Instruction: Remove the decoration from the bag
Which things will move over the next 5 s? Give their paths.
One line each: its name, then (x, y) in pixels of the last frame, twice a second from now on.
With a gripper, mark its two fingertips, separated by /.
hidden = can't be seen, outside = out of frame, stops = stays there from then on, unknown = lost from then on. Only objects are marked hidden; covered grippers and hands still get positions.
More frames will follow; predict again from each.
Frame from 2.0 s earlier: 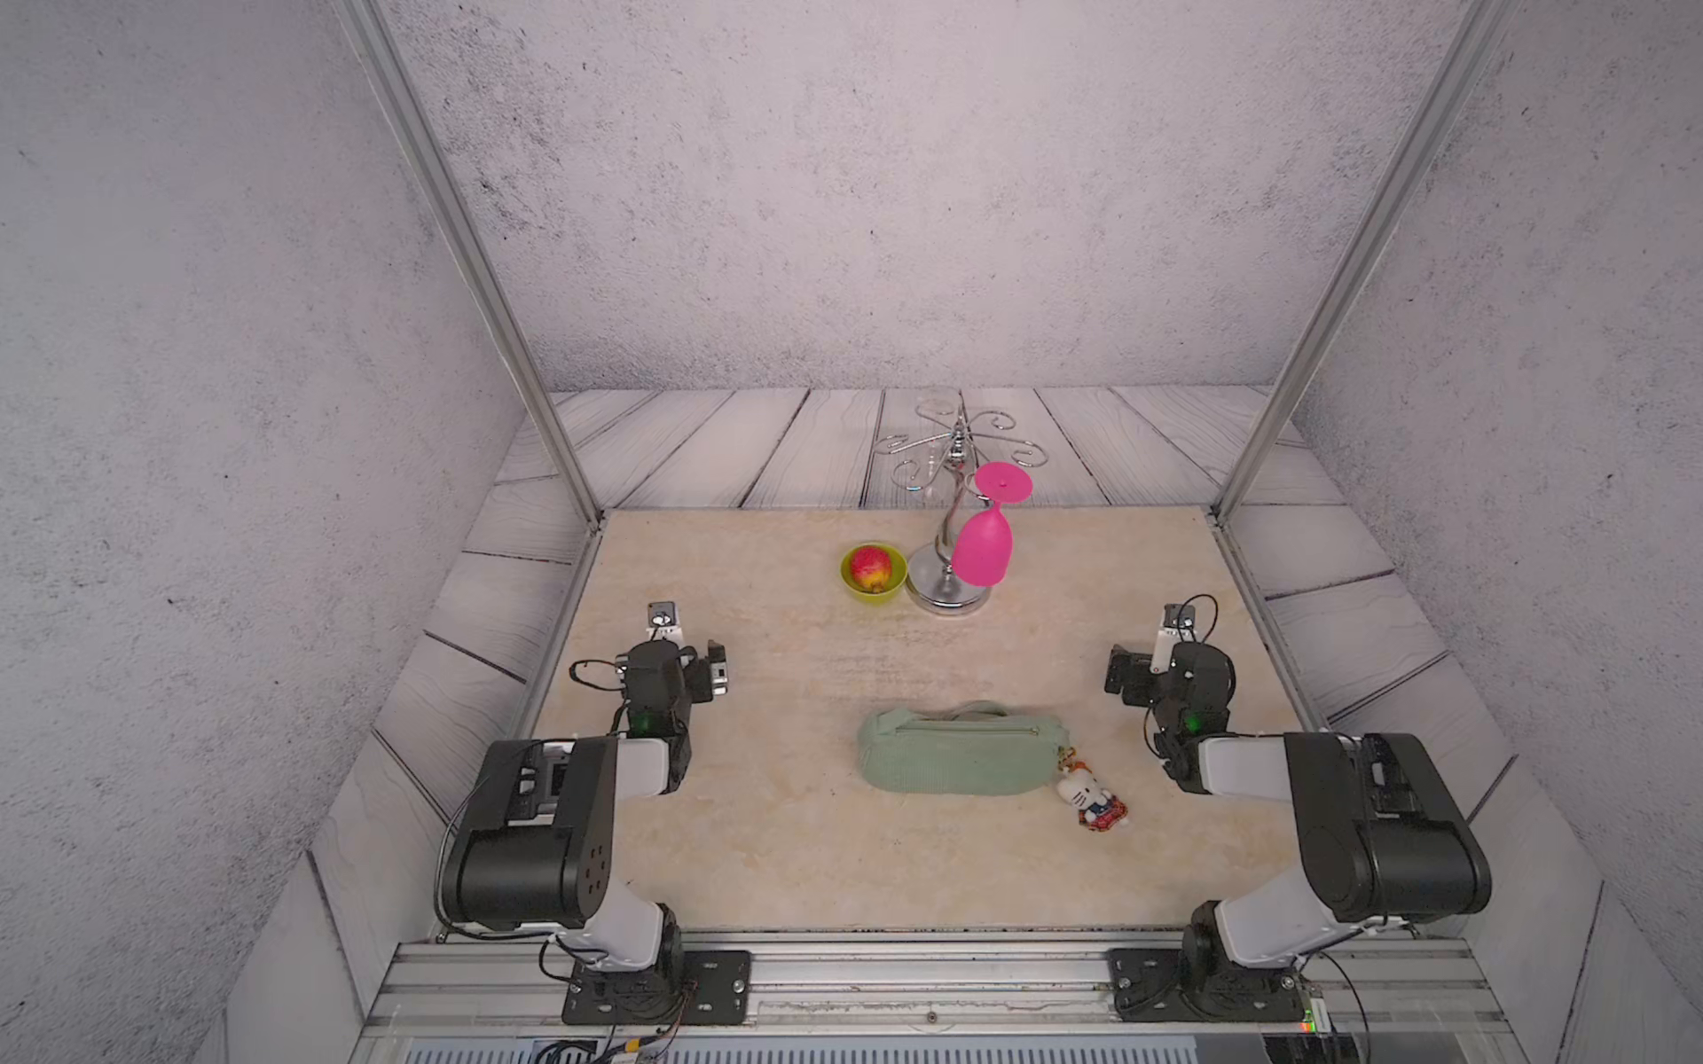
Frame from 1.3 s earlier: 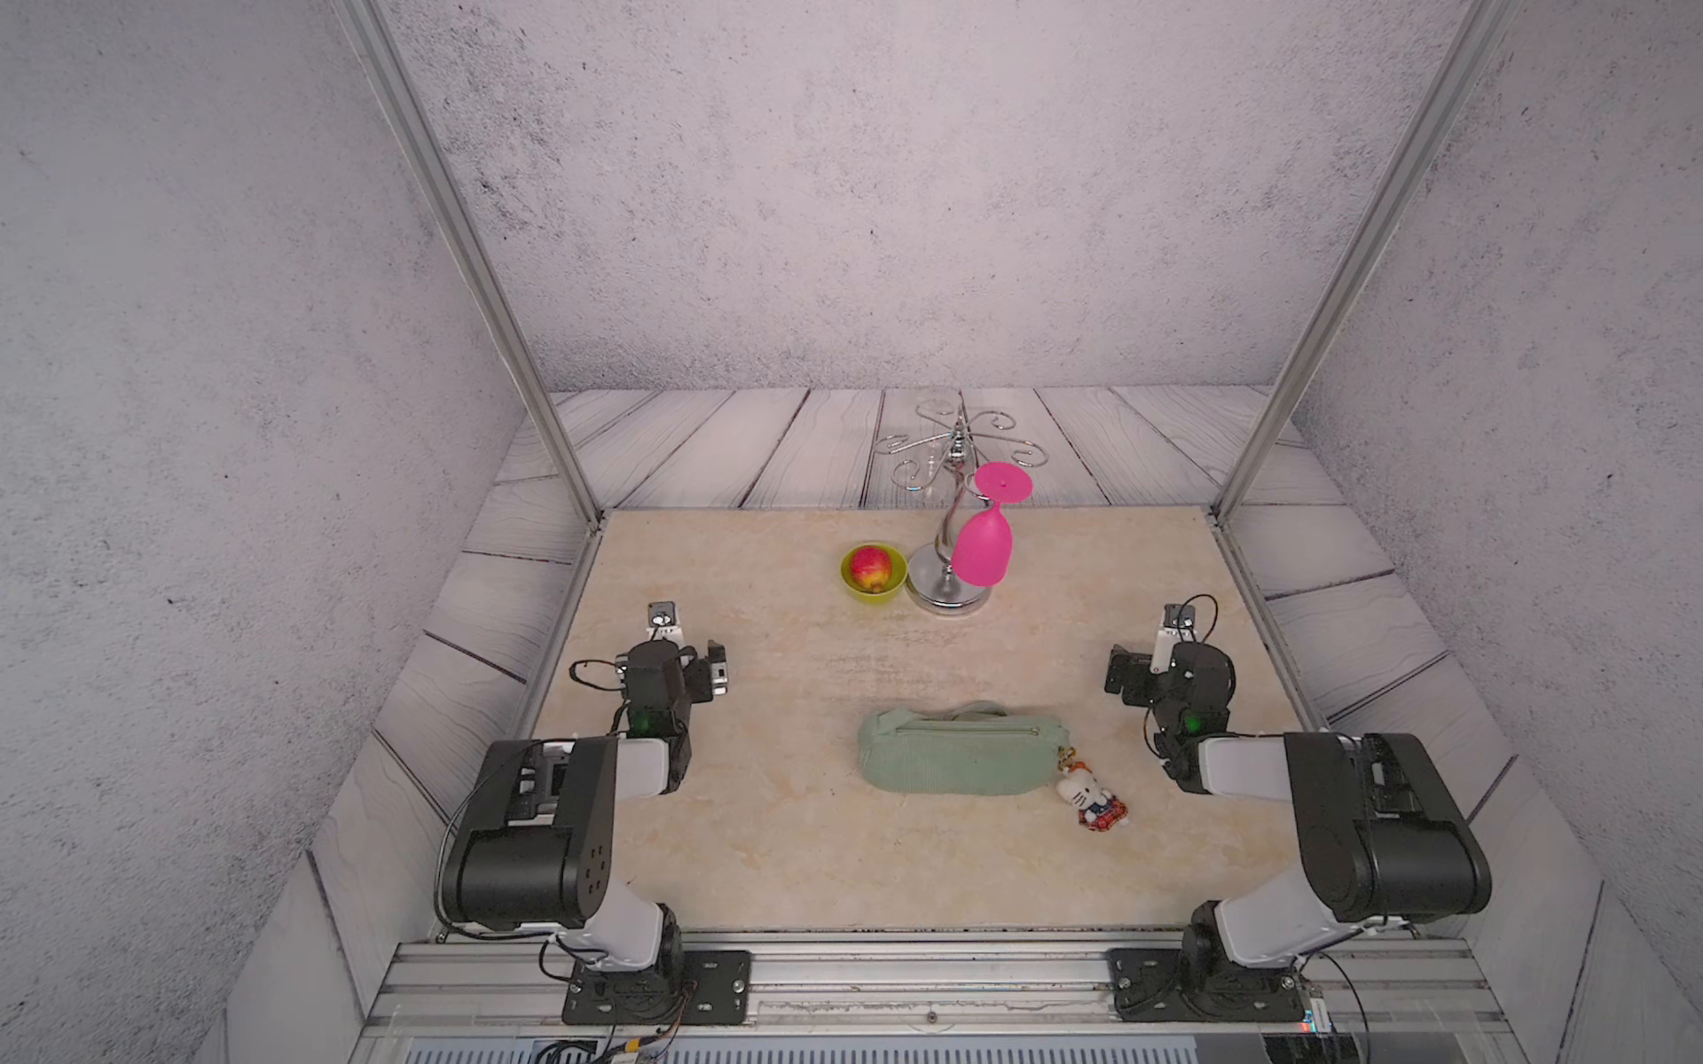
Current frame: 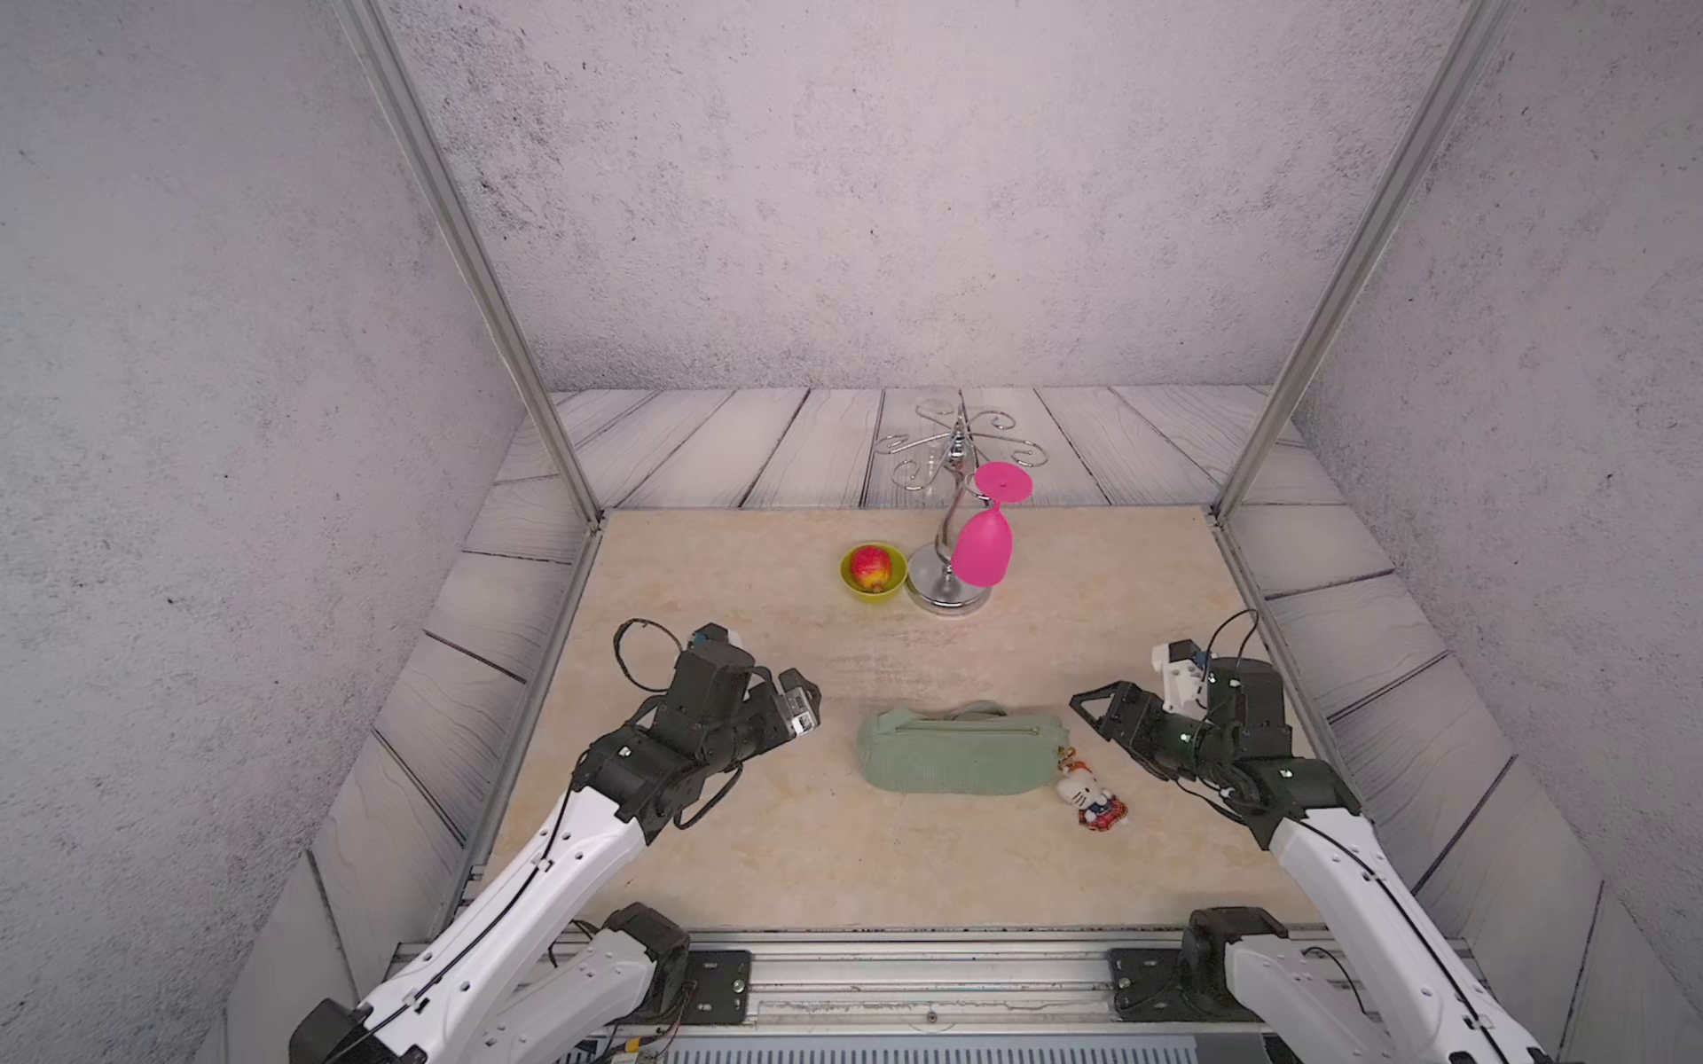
green fabric pouch bag: (963, 750) (952, 750) (916, 742) (874, 733) (857, 729) (857, 729) (857, 729) (857, 729) (846, 724) stops
white and red doll keychain: (1088, 793) (1084, 793) (1048, 784) (1005, 773) (987, 766) (982, 764) (979, 763) (977, 761) (967, 759) stops
robot's left gripper: (757, 723)/(818, 693) (801, 730)/(859, 704) (794, 739)/(852, 711) (738, 722)/(797, 688) (693, 702)/(753, 665) (782, 722)/(834, 687) (868, 736)/(925, 703) (878, 726)/(936, 698) (812, 709)/(870, 681) (835, 716)/(892, 689) (879, 741)/(937, 714)
robot's right gripper: (1072, 702)/(1106, 730) (1009, 723)/(1049, 743) (956, 721)/(999, 736) (903, 710)/(945, 723) (915, 700)/(969, 712) (963, 723)/(1023, 730) (998, 736)/(1060, 747) (999, 755)/(1060, 765) (985, 759)/(1043, 768) (979, 757)/(1030, 765) (974, 757)/(1013, 763)

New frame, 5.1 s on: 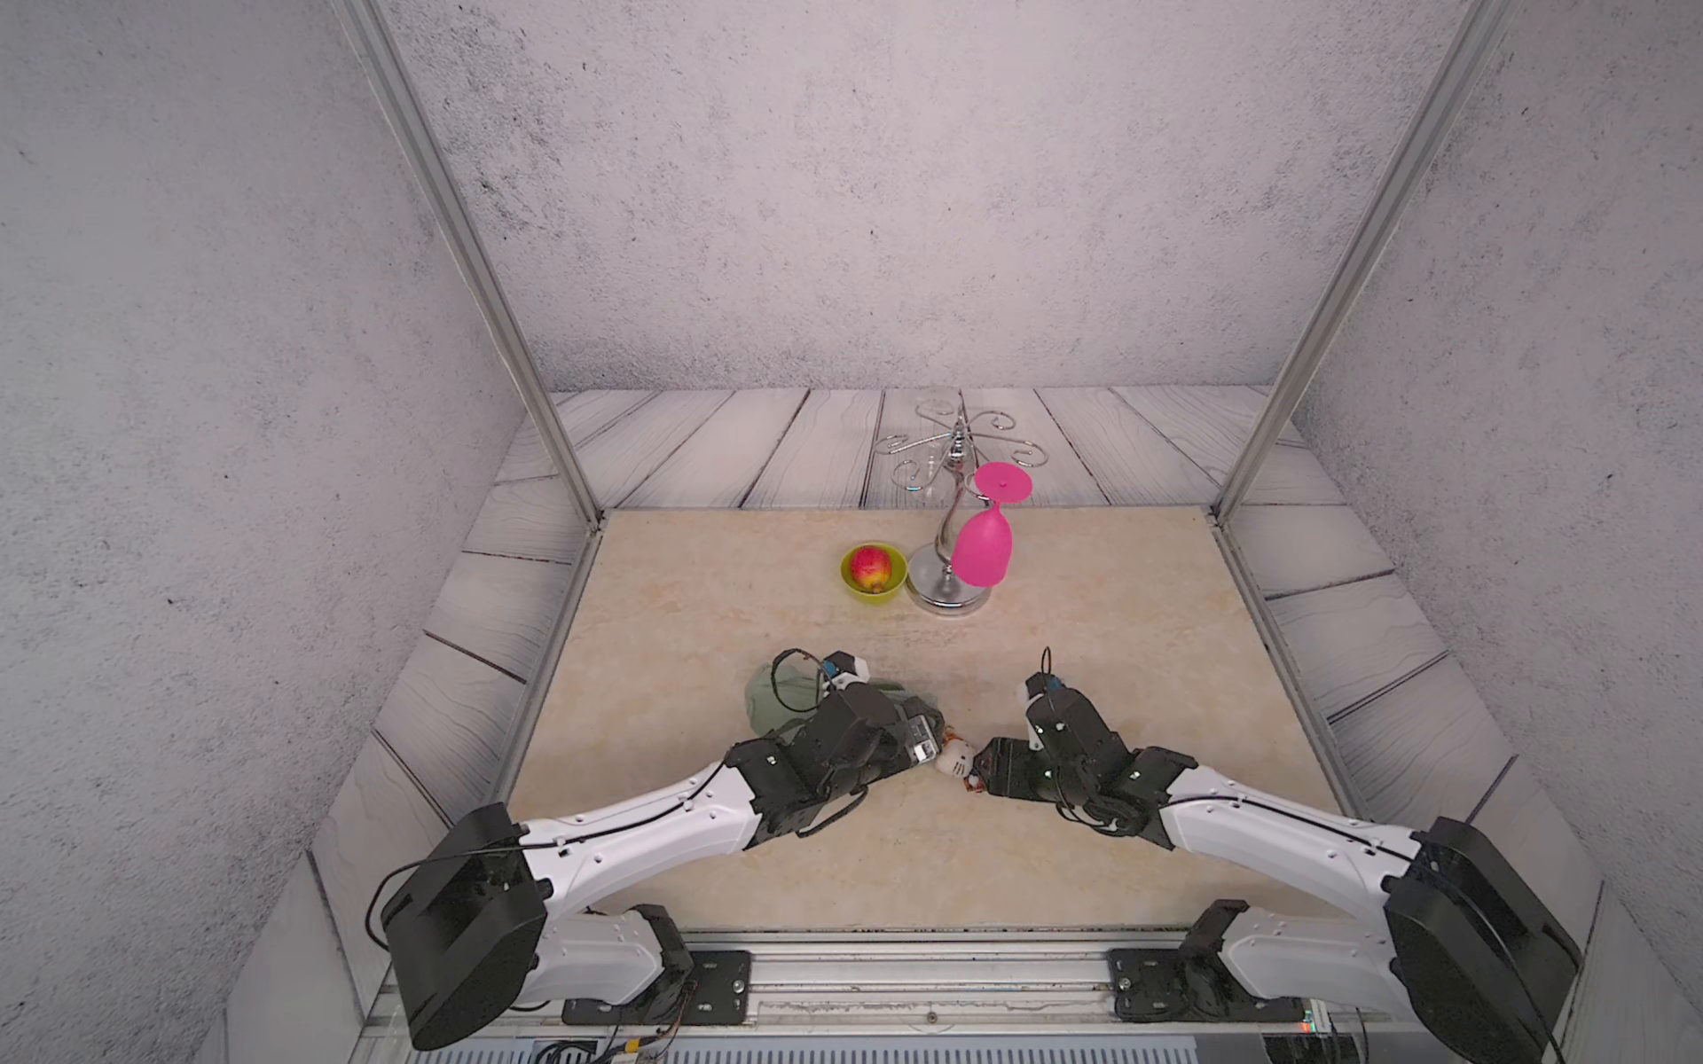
robot's left gripper: (885, 745)/(942, 719) (912, 739)/(950, 722) (928, 731)/(951, 722) (923, 728)/(943, 721) (928, 725)/(937, 723) (933, 718)/(937, 717) (920, 718)/(924, 716) (919, 720)/(922, 717) (906, 714)/(909, 712) stops
robot's right gripper: (973, 758)/(1012, 765) (976, 767)/(1018, 775) (980, 769)/(1023, 777) (982, 767)/(1028, 776) (983, 768)/(1034, 776) (981, 759)/(1031, 763) (969, 745)/(1013, 744) (957, 732)/(993, 733) (943, 712)/(970, 715) (929, 714)/(951, 717) (924, 713)/(945, 716)

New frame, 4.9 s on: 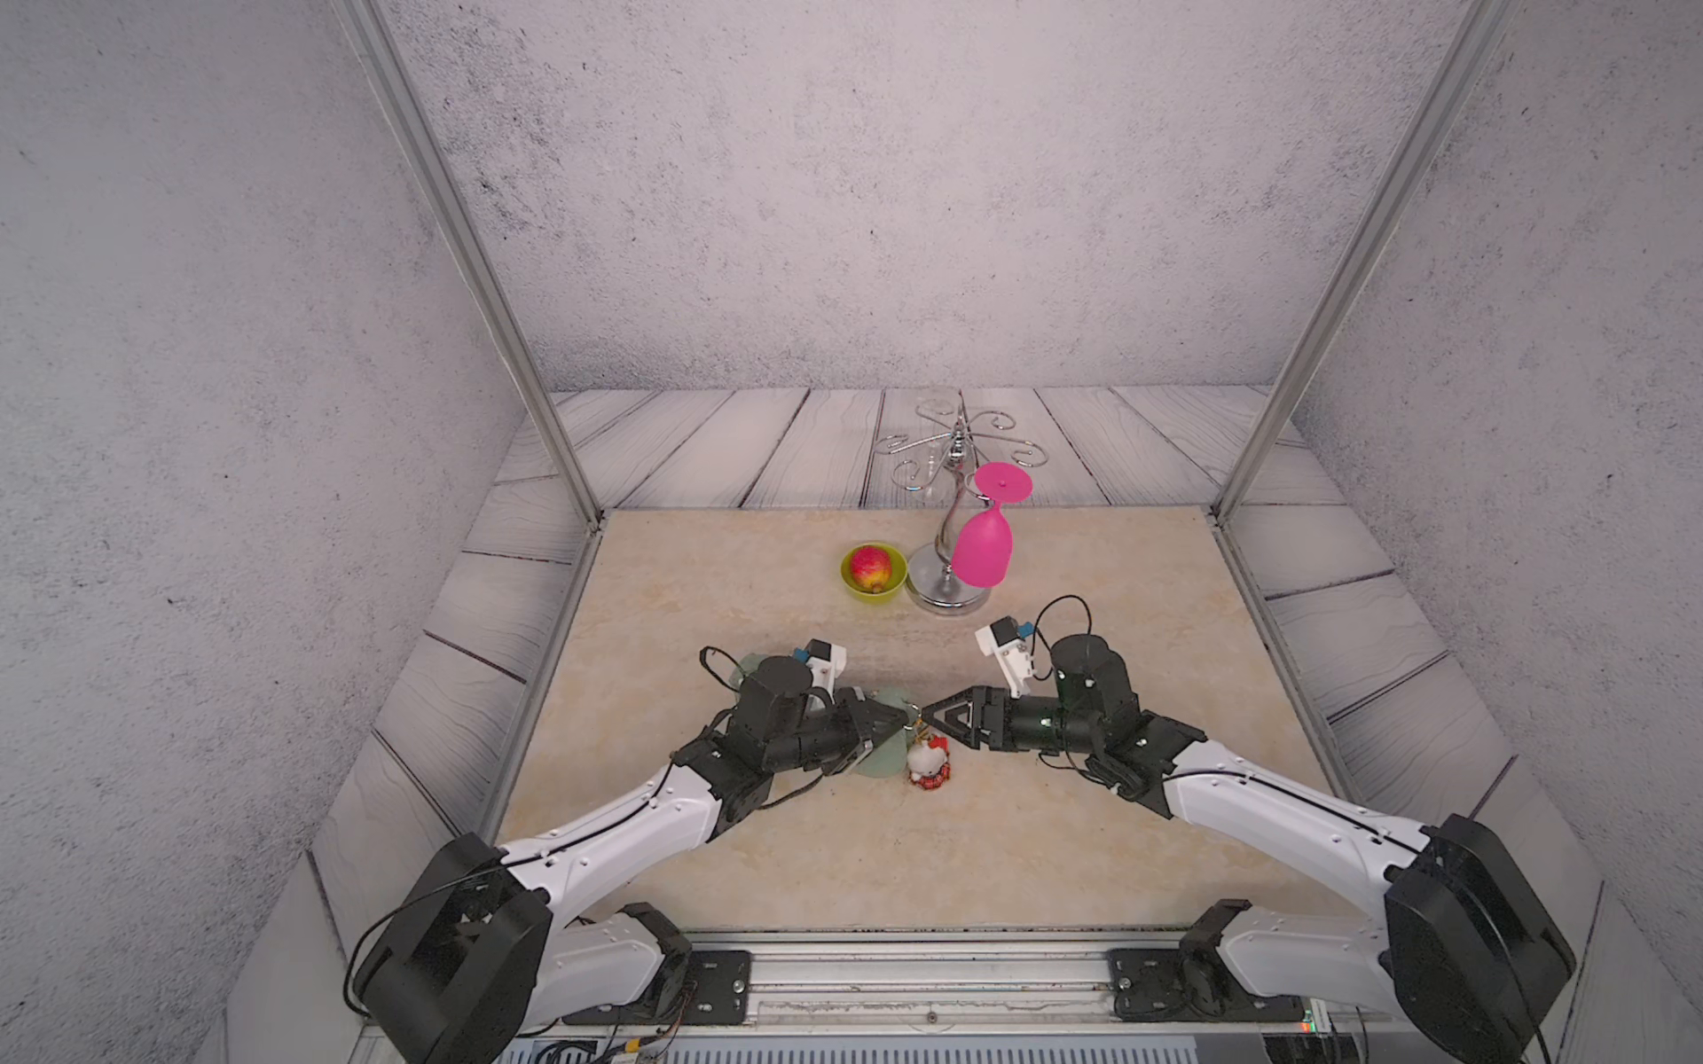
white and red doll keychain: (929, 755) (929, 744) (927, 733) (924, 723) stops
robot's left gripper: (904, 720)/(906, 718) (900, 709)/(902, 706) (888, 690)/(890, 687) stops
robot's right gripper: (924, 713)/(945, 717) (949, 713)/(981, 709) (977, 730)/(1014, 717) (956, 727)/(993, 705) (925, 717)/(968, 687) (907, 710)/(950, 678) (890, 703)/(933, 670) (887, 699)/(928, 668) (889, 692)/(925, 665) stops

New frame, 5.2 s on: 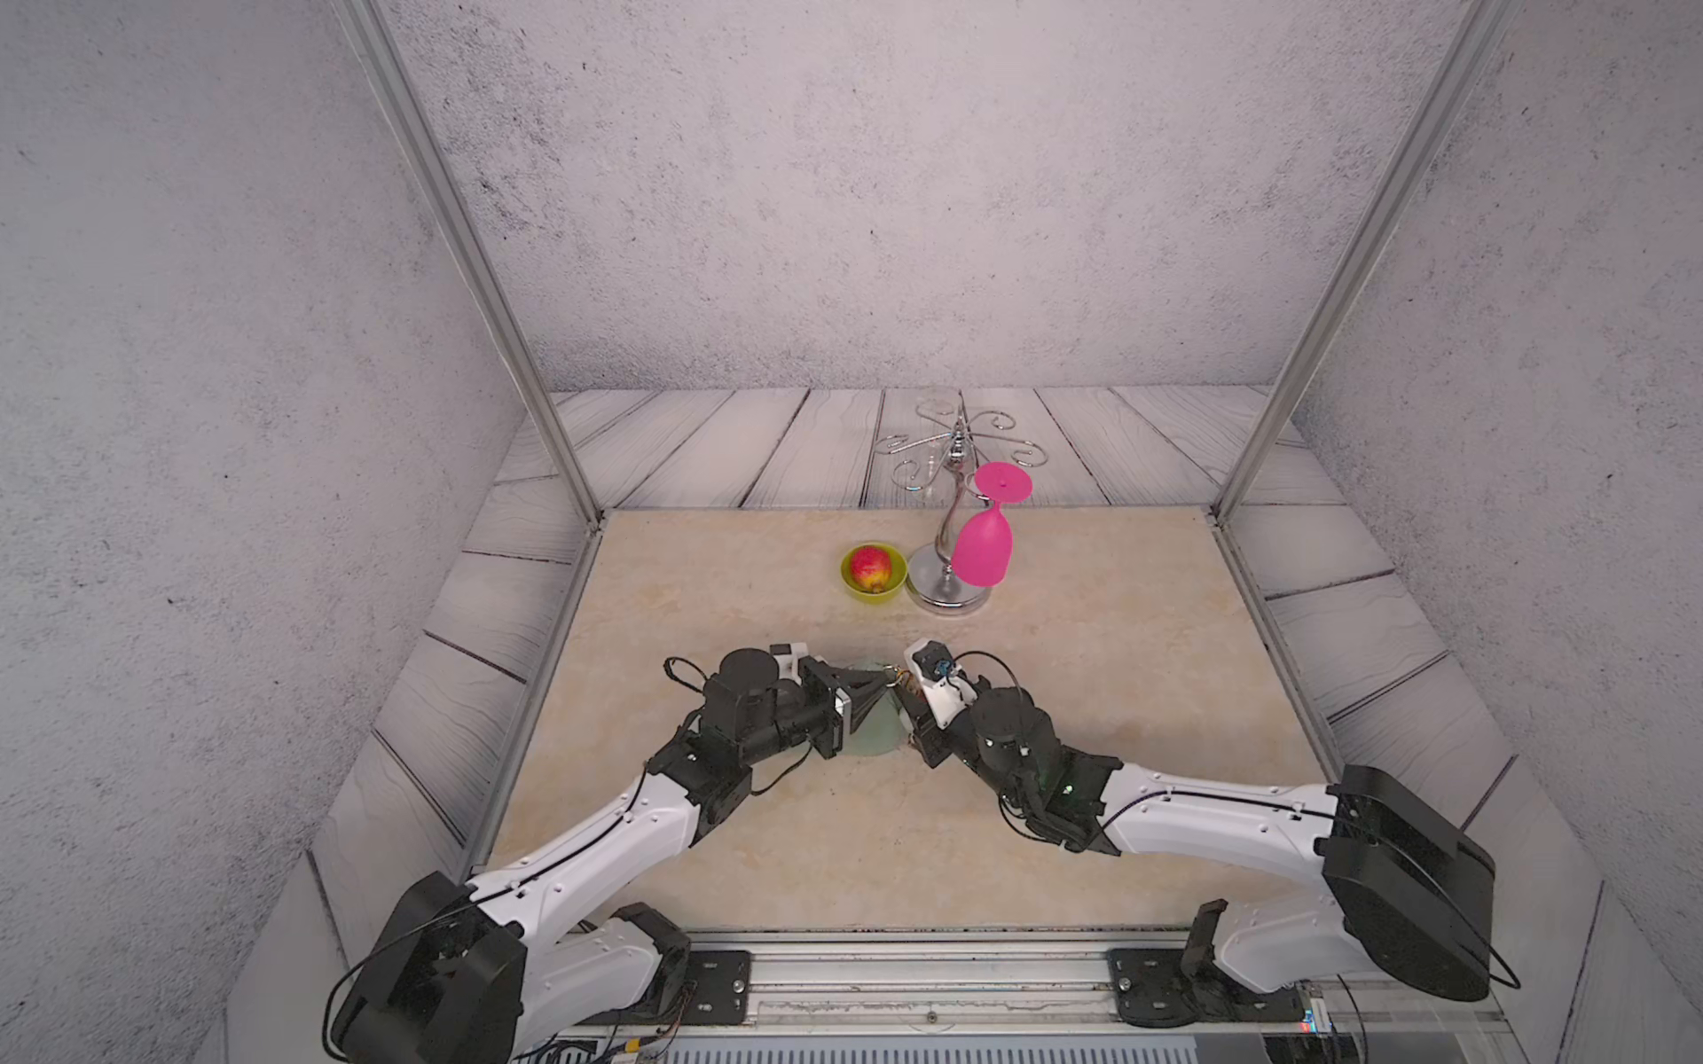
white and red doll keychain: (918, 713) (918, 713) (918, 713) (918, 716) (918, 716) (918, 717) (914, 710) (912, 700) (940, 710) (995, 760) (1012, 775)
robot's left gripper: (886, 682)/(886, 678) (886, 682)/(886, 678) (886, 682)/(886, 678) (886, 683)/(886, 679) (886, 684)/(886, 680) (883, 687)/(884, 683) (873, 676)/(876, 673) (859, 691)/(862, 688) (863, 687)/(865, 684) (896, 702)/(899, 699) (929, 696)/(932, 693)
robot's right gripper: (893, 684)/(915, 667) (893, 683)/(915, 666) (897, 683)/(913, 671) (899, 684)/(910, 676) (901, 683)/(910, 677) (901, 686)/(910, 680) (895, 675)/(903, 669) (899, 666)/(908, 660) (939, 684)/(949, 679) (999, 738)/(1009, 735) (1000, 753)/(1011, 750)

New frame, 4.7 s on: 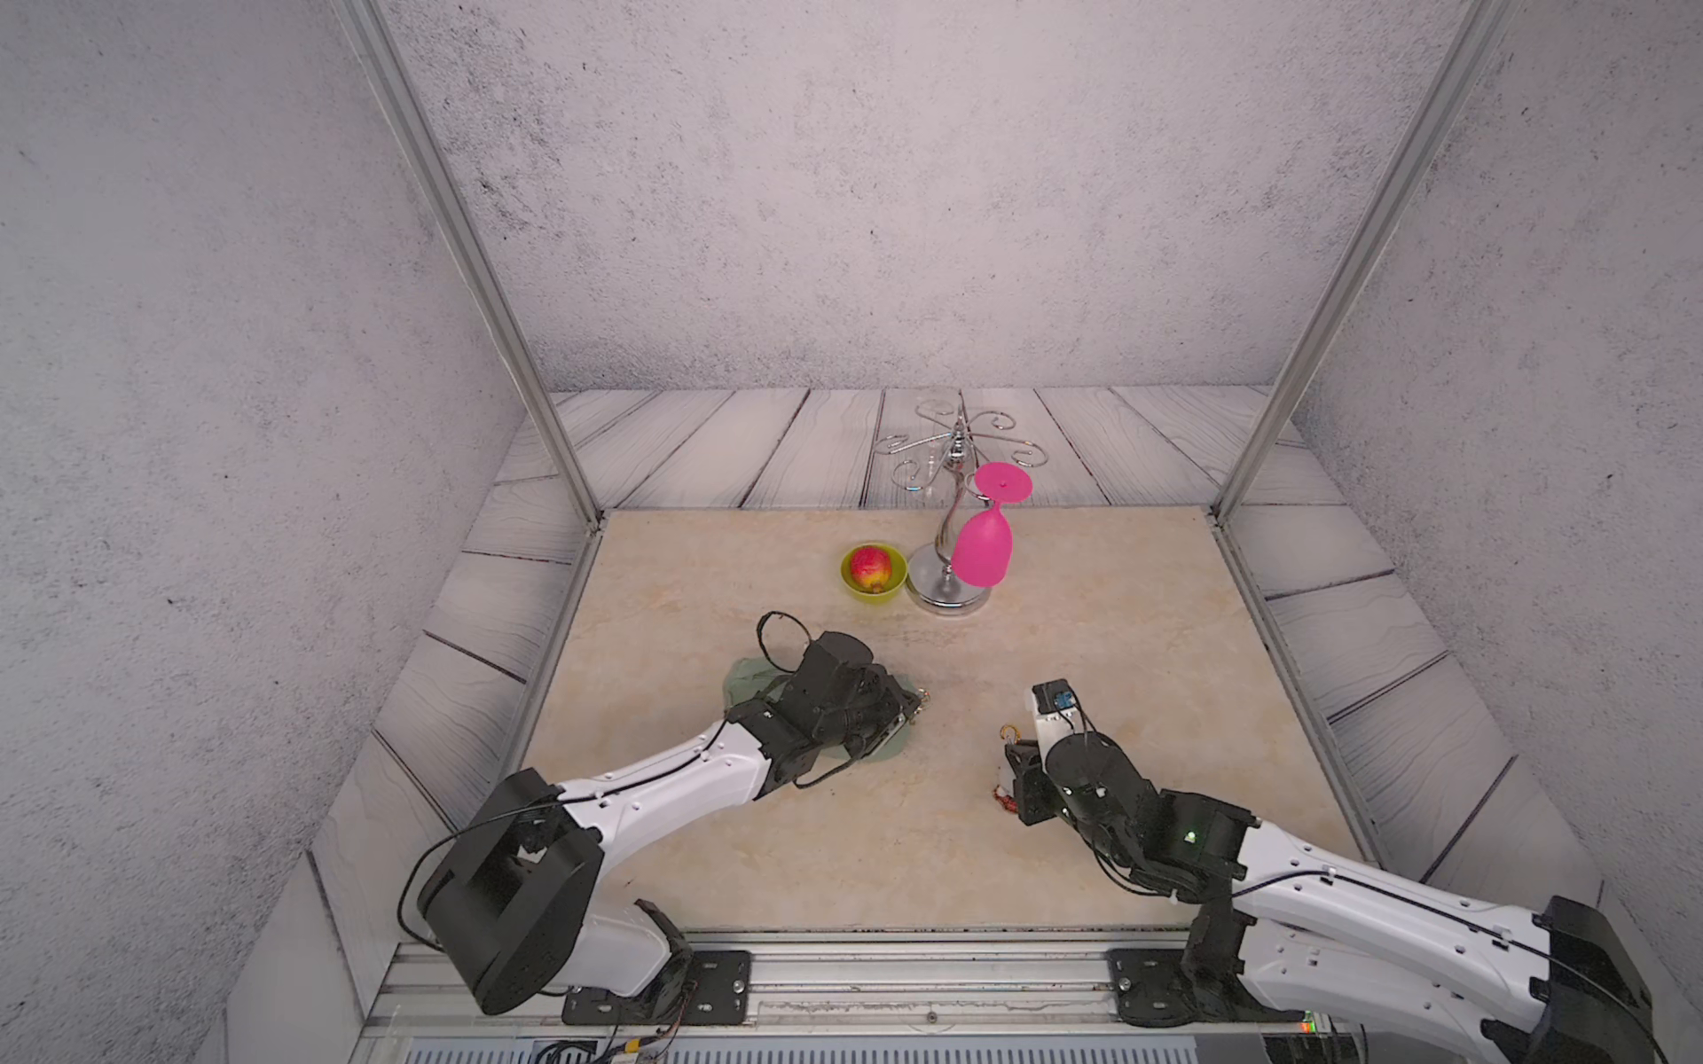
white and red doll keychain: (1017, 779) (1009, 771) (1006, 747) (1004, 724) (998, 707) (999, 707) (1015, 716) (1022, 729) stops
robot's left gripper: (916, 705)/(919, 702) (922, 700)/(942, 680) (907, 680)/(950, 641) (871, 627)/(916, 590) (836, 616)/(885, 581) (847, 659)/(899, 626) (909, 654)/(953, 623) (968, 668)/(1001, 643) (1003, 684)/(1030, 664) (1009, 698)/(1030, 682) (1020, 697)/(1029, 690)
robot's right gripper: (1004, 750)/(1015, 747) (993, 736)/(1006, 734) (981, 700)/(1001, 699) (944, 684)/(1004, 682) (933, 680)/(991, 675) (953, 688)/(1008, 686) (971, 696)/(1025, 693) stops

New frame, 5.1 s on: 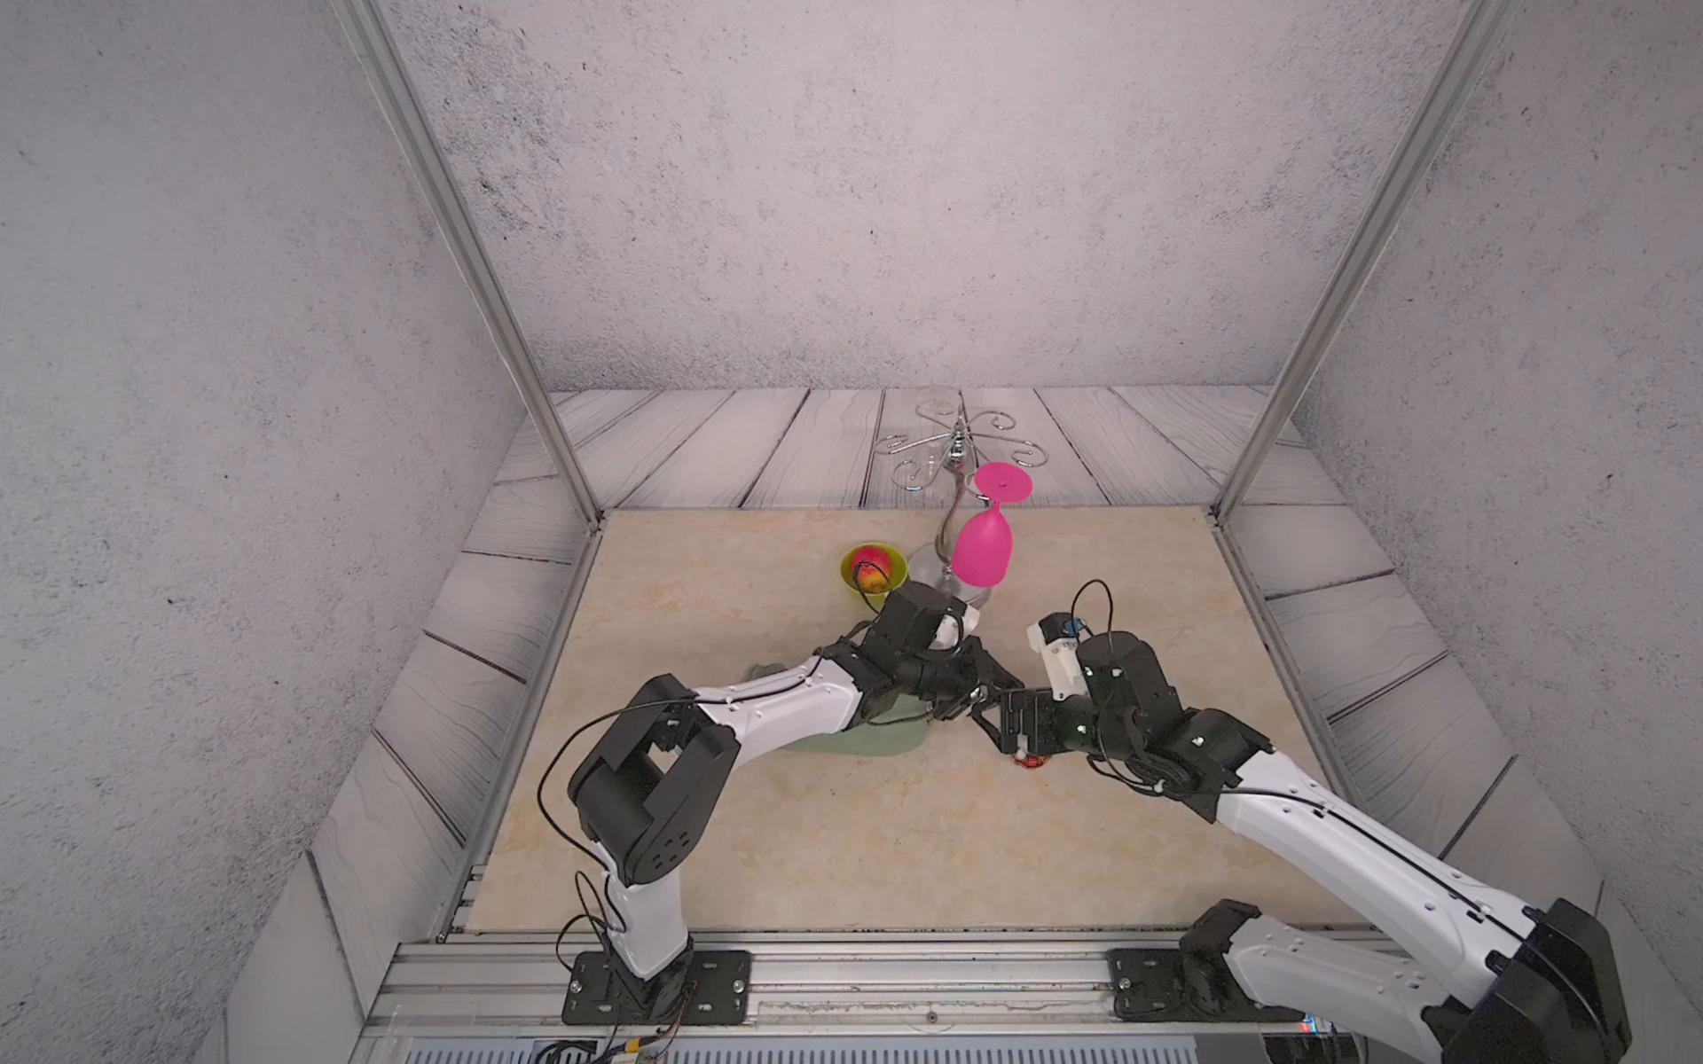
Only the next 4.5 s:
robot's left gripper: (1023, 694)/(1026, 692) (1027, 704)/(1029, 703) (1020, 713)/(1022, 713) (996, 697)/(1001, 696) (984, 611)/(1041, 607) (752, 590)/(831, 597) (602, 662)/(680, 643) (623, 671)/(692, 658) (642, 652)/(708, 644) (646, 652)/(711, 646)
robot's right gripper: (975, 709)/(1029, 706) (988, 712)/(1044, 709) (1007, 712)/(1064, 710) (1014, 719)/(1073, 721) (1044, 706)/(1107, 711) (1095, 658)/(1171, 673) (1182, 652)/(1257, 688) (1172, 652)/(1242, 679) (1134, 643)/(1201, 656) (1133, 646)/(1201, 660)

